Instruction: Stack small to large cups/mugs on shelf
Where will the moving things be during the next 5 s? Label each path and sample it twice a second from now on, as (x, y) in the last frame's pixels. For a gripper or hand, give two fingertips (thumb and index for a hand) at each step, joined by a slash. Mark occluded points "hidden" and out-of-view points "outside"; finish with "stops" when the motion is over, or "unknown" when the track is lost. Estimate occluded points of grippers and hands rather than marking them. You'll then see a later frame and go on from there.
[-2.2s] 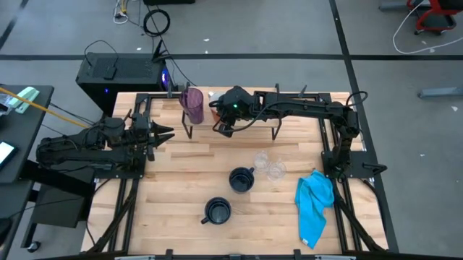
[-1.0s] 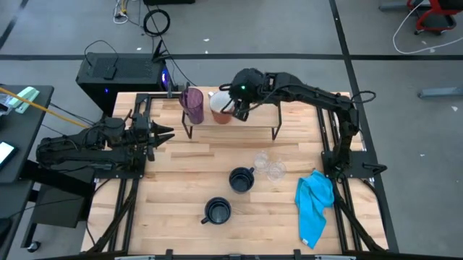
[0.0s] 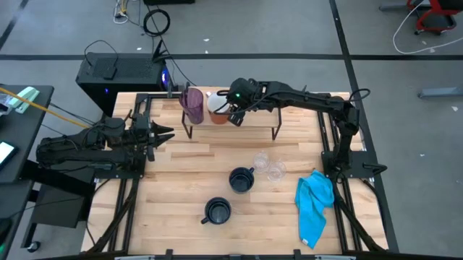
robot's right gripper: (231, 108)/(237, 99) (230, 108)/(236, 99) (232, 109)/(237, 100) (233, 136)/(235, 125) (235, 181)/(235, 169) (236, 197)/(236, 186) (237, 195)/(239, 184) (238, 196)/(238, 185) (243, 195)/(243, 186) (244, 192)/(244, 191) (241, 191)/(240, 190)

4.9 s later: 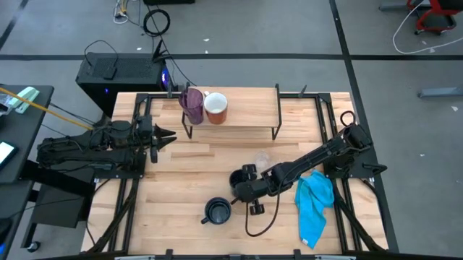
dark blue mug: (242, 182) (234, 170) (241, 138) (242, 121) (243, 111) (242, 110) (242, 111) (242, 111) (241, 109) stops
robot's right gripper: (241, 192)/(241, 192) (238, 180)/(237, 179) (249, 148)/(248, 148) (249, 127)/(249, 126) (251, 121)/(250, 120) (250, 119)/(249, 119) (250, 121)/(250, 120) (252, 119)/(248, 115) (250, 114)/(247, 110) stops

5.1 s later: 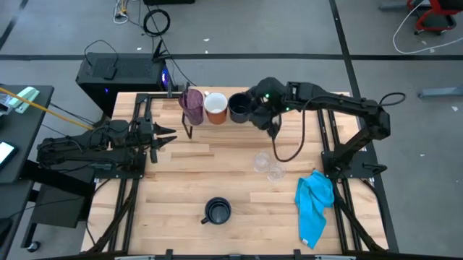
dark blue mug: (217, 211) (217, 211) (217, 211) (217, 211) (217, 211) (217, 211) (216, 210) (220, 203) (227, 176) (252, 144) (273, 112)
robot's right gripper: (248, 121)/(245, 116) (237, 146)/(236, 140) (232, 186)/(230, 180) (231, 219)/(226, 208) (225, 232)/(219, 220) (223, 228)/(219, 219) (223, 224)/(220, 218) (223, 216)/(223, 214) (228, 188)/(228, 187) (257, 157)/(257, 157) (277, 120)/(278, 119)

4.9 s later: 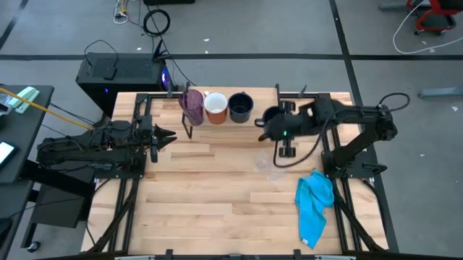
dark blue mug: (273, 121) (273, 88) (264, 80) (254, 83) (249, 85) (246, 86) (244, 86) stops
human hand: outside outside (304, 257)/(302, 251) (294, 257)/(292, 251) (289, 257)/(286, 251) (286, 257)/(283, 250) (283, 256)/(280, 250) stops
robot's right gripper: (274, 131)/(274, 130) (272, 95)/(272, 94) (264, 86)/(263, 85) (253, 92)/(253, 91) (249, 92)/(249, 92) (245, 94)/(245, 93) stops

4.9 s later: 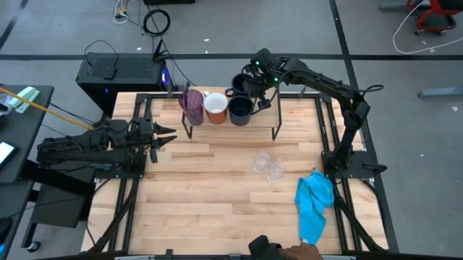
robot's right gripper: (244, 96)/(243, 94) (244, 96)/(243, 94) (245, 98)/(244, 93) (246, 98)/(244, 93) (246, 99)/(244, 92) (247, 98)/(245, 89) (247, 100)/(244, 89) (248, 98)/(245, 87) (253, 96)/(251, 84) (249, 119)/(248, 107) (251, 157)/(250, 146)

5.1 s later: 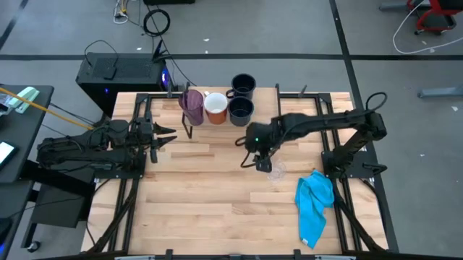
robot's right gripper: (253, 161)/(253, 151) (258, 174)/(259, 164) (259, 174)/(262, 164) (261, 172)/(263, 166) (261, 169)/(261, 169) (258, 158)/(258, 158) (261, 138)/(261, 138) (266, 120)/(266, 120) (268, 108)/(268, 108) (266, 98)/(266, 98) (265, 98)/(265, 98)

